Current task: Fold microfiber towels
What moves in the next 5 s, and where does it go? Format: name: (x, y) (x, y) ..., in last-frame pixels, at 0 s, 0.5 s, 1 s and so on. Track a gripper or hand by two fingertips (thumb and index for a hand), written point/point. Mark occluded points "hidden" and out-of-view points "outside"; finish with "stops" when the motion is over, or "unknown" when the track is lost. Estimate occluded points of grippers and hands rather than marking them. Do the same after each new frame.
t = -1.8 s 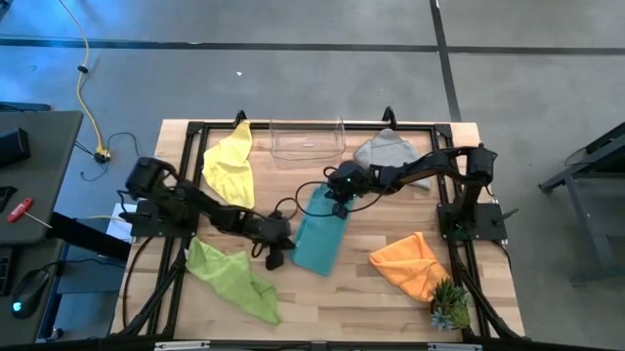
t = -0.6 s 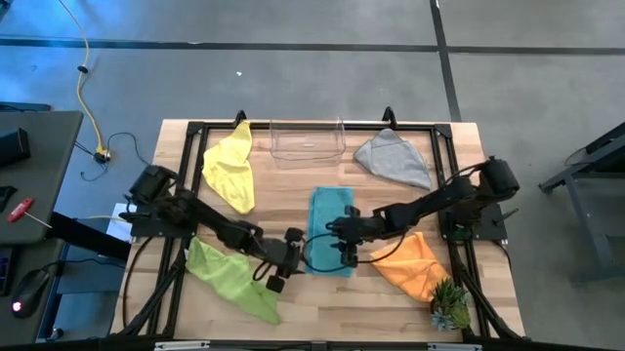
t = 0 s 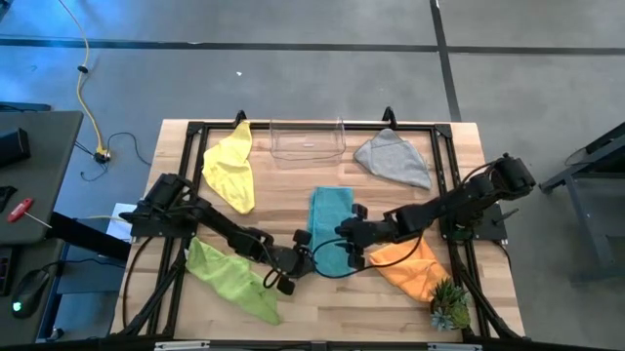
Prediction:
teal microfiber towel: (330, 231) (328, 232) (325, 233) (324, 233) (324, 233) (324, 234) (323, 234) (323, 234) (321, 234) stops
robot's left gripper: (317, 264)/(315, 269) (314, 262)/(314, 262) (302, 258)/(302, 258) (299, 260)/(299, 260) (299, 260)/(299, 260) (299, 260)/(299, 260) (300, 260)/(300, 260) (299, 260)/(299, 260) (298, 261)/(298, 261) (296, 266)/(296, 266) (291, 263)/(291, 271)
robot's right gripper: (335, 244)/(336, 234) (336, 245)/(337, 235) (337, 244)/(338, 234) (328, 206)/(330, 197) (324, 193)/(323, 184) (319, 193)/(316, 185) (317, 190)/(316, 188) (316, 188)/(316, 188) (312, 188)/(312, 188) (306, 190)/(306, 190) (306, 193)/(303, 183)

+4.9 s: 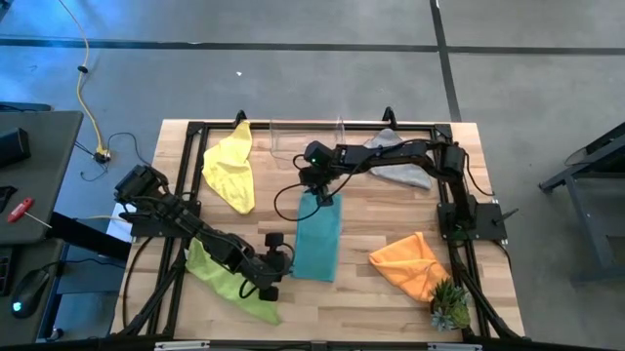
robot's left gripper: (293, 266)/(293, 271) (291, 262)/(291, 264) (308, 221)/(308, 221) (308, 202)/(308, 202) (308, 196)/(308, 196) (306, 192)/(306, 192) (307, 195)/(307, 195) (306, 213)/(306, 213) (302, 230)/(302, 230) (291, 226)/(291, 226) (288, 217)/(288, 217)
robot's right gripper: (305, 193)/(303, 185) (319, 197)/(319, 197) (323, 220)/(323, 220) (324, 232)/(324, 232) (325, 259)/(325, 259) (331, 266)/(331, 266) (329, 264)/(328, 258) (341, 273)/(338, 263) (338, 275)/(334, 266) (334, 270)/(331, 265) (330, 265)/(330, 265)

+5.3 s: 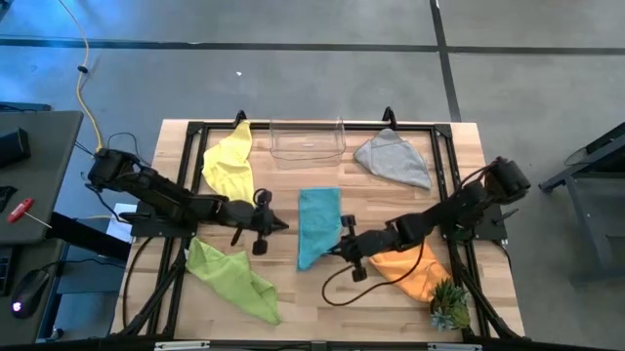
robot's left gripper: (289, 228)/(289, 229) (296, 254)/(293, 268) (303, 254)/(304, 269) (304, 253)/(305, 260) (300, 258)/(300, 259) (303, 229)/(303, 229) (304, 211)/(304, 211) (299, 202)/(302, 208) (303, 216)/(305, 222) (299, 201)/(300, 204) (297, 196)/(299, 205)
robot's right gripper: (328, 253)/(328, 253) (326, 246)/(326, 246) (327, 246)/(327, 246) (326, 246)/(326, 246) (333, 254)/(333, 254) (330, 229)/(330, 229) (334, 210)/(334, 210) (333, 205)/(335, 201) (331, 210)/(333, 203) (337, 208)/(340, 200) (333, 207)/(336, 197)

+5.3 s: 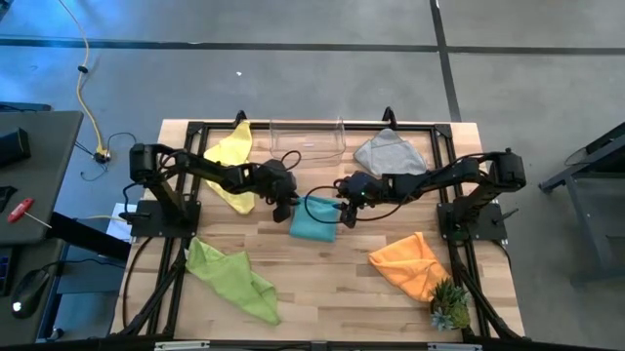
teal microfiber towel: (315, 218) (315, 216) (315, 214) (314, 212) (314, 211) (314, 211) (313, 210) (314, 209) (316, 207) stops
robot's left gripper: (299, 199)/(299, 203) (305, 196)/(305, 197) (302, 191)/(302, 191) (303, 188)/(303, 188) (297, 180)/(298, 186) (304, 215)/(304, 219) (305, 224)/(305, 224) (303, 214)/(303, 214) (304, 203)/(304, 203) (308, 197)/(308, 197) (306, 194)/(306, 194)
robot's right gripper: (333, 206)/(336, 198) (333, 206)/(335, 198) (337, 202)/(340, 194) (333, 202)/(333, 201) (334, 201)/(334, 201) (322, 200)/(322, 200) (318, 201)/(318, 201) (317, 197)/(317, 197) (325, 205)/(325, 205) (328, 200)/(328, 200) (331, 210)/(331, 210)

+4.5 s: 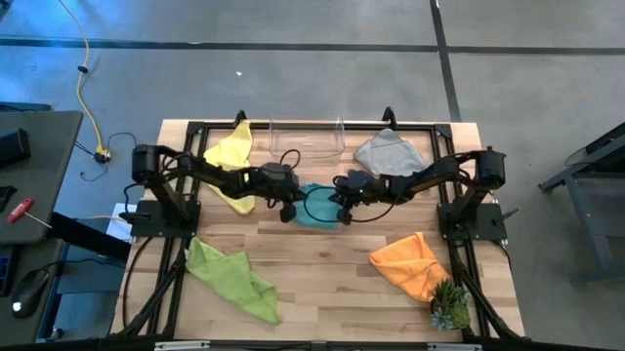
teal microfiber towel: (319, 207) (320, 206) (321, 206) (322, 206) (323, 206) (324, 206) (324, 206) (324, 206) (321, 210) (312, 170) (304, 137)
robot's left gripper: (308, 197)/(308, 197) (306, 194)/(306, 194) (305, 202)/(305, 202) (303, 218)/(302, 227) (306, 213)/(305, 218) (314, 216)/(314, 216) (316, 217)/(316, 217) (316, 217)/(316, 218) (291, 201)/(292, 209) (277, 196)/(278, 202) (277, 197)/(278, 203)
robot's right gripper: (328, 200)/(328, 200) (331, 210)/(331, 210) (330, 212)/(331, 206) (326, 225)/(329, 212) (327, 225)/(329, 212) (326, 226)/(330, 210) (323, 225)/(327, 208) (325, 217)/(326, 213) (325, 213)/(325, 213) (314, 160)/(314, 160) (305, 128)/(305, 128)

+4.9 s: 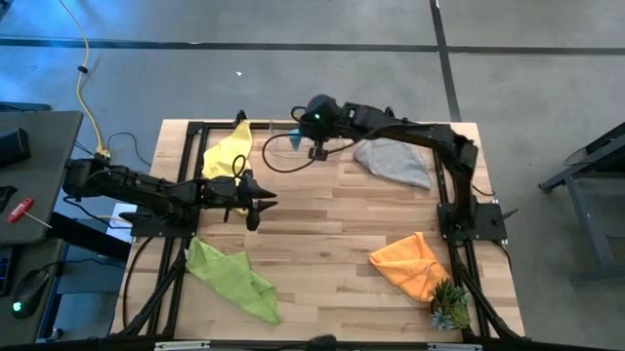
teal microfiber towel: (304, 137) (303, 137) (303, 137) (303, 137) (302, 139) (302, 140) (307, 147) (296, 176) (292, 178) stops
black handheld device: (321, 344) (327, 338) (332, 331) (338, 325) (335, 327) (333, 330) (318, 338) hidden hidden hidden hidden
human hand: outside outside outside (331, 300)/(323, 292) (333, 308)/(325, 300) (334, 316)/(327, 308) (345, 349)/(340, 344) outside outside outside outside
robot's left gripper: (277, 197)/(278, 203) (277, 197)/(278, 203) (277, 198)/(278, 204) (276, 199)/(277, 204) (276, 199)/(277, 205) (276, 195)/(277, 201) (279, 192)/(281, 198) (281, 175)/(288, 193) (270, 176)/(279, 196) (280, 171)/(289, 190) (284, 169)/(292, 185)
robot's right gripper: (307, 129)/(307, 129) (299, 129)/(299, 129) (296, 128)/(296, 128) (310, 134)/(308, 131) (313, 141)/(305, 132) (310, 135)/(310, 134) (317, 146)/(316, 145) (300, 169)/(300, 169) (297, 170)/(297, 169) (293, 173)/(293, 172) (291, 174)/(291, 173)

